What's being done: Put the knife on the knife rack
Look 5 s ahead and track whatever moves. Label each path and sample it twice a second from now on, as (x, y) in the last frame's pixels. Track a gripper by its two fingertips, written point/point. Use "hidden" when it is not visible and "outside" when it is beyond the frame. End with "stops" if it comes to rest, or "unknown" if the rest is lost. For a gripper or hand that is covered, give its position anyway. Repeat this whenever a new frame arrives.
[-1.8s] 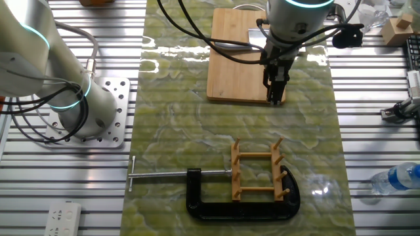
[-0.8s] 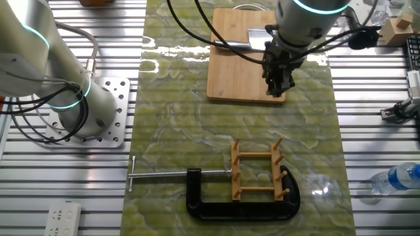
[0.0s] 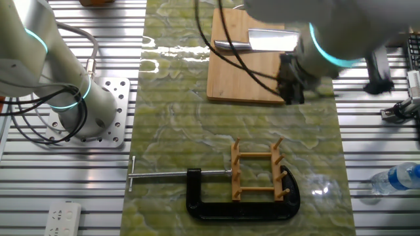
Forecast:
gripper: (280, 90)/(280, 90) (292, 85)/(292, 85) (294, 67)/(294, 67) (294, 66)/(294, 66) (294, 66)/(294, 66) (293, 66)/(293, 66) (294, 66)/(294, 66) (294, 66)/(294, 66) (294, 65)/(294, 65) stops

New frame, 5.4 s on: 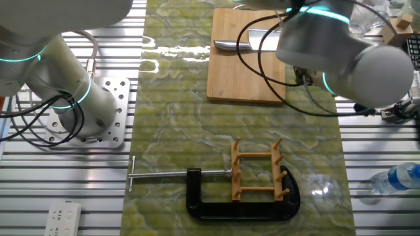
gripper: (294, 62)/(294, 62) (294, 62)/(294, 62) (296, 62)/(296, 62) (299, 55)/(298, 61) (300, 54)/(299, 60) (300, 53)/(299, 59) (299, 50)/(298, 56) (298, 50)/(296, 56) (296, 49)/(294, 55) (293, 47)/(291, 53) (292, 46)/(290, 52)

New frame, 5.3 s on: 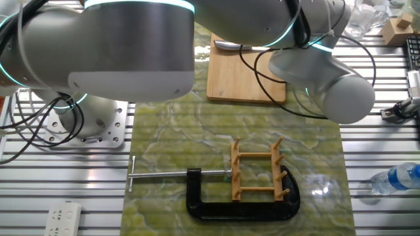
steel cleaver knife: (261, 41) (261, 41) (261, 41) (261, 39) (260, 37) (259, 34) (258, 31) (257, 31) (257, 31) (256, 32) (256, 35)
gripper: (291, 46)/(290, 52) (292, 45)/(290, 51) (292, 44)/(290, 50) (291, 45)/(291, 48) (293, 40)/(293, 43) (294, 38)/(293, 40) (294, 37)/(294, 38) (294, 34)/(294, 35) stops

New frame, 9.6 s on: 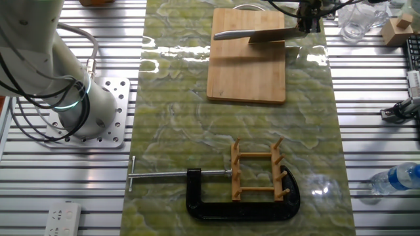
steel cleaver knife: (261, 35) (262, 38) (262, 41) (264, 50) (263, 48) (264, 49) (265, 50) (266, 51) (262, 76) (259, 84) (260, 83)
gripper: (297, 30)/(297, 30) (297, 30)/(297, 30) (298, 35)/(298, 35) (301, 41)/(301, 41) (300, 41)/(300, 41) (300, 41)/(300, 41) (301, 42)/(301, 42) (302, 45)/(302, 45) (298, 68)/(298, 69) (297, 72)/(297, 72) (297, 72)/(297, 72)

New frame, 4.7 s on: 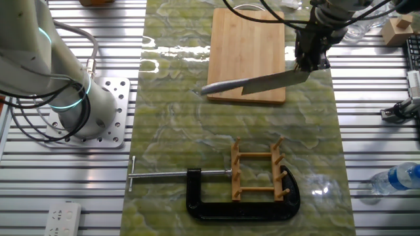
steel cleaver knife: (259, 83) (260, 83) (260, 83) (258, 100) (250, 117) (246, 120) (245, 119) (243, 127) (242, 131) (240, 136) (239, 140)
gripper: (297, 72)/(297, 72) (297, 72)/(297, 72) (297, 73)/(297, 73) (297, 91)/(297, 91) (290, 107)/(290, 107) (290, 107)/(291, 107) (290, 109)/(290, 110) (286, 119)/(286, 119) (286, 125)/(286, 125) (283, 128)/(283, 129) (283, 132)/(283, 133)

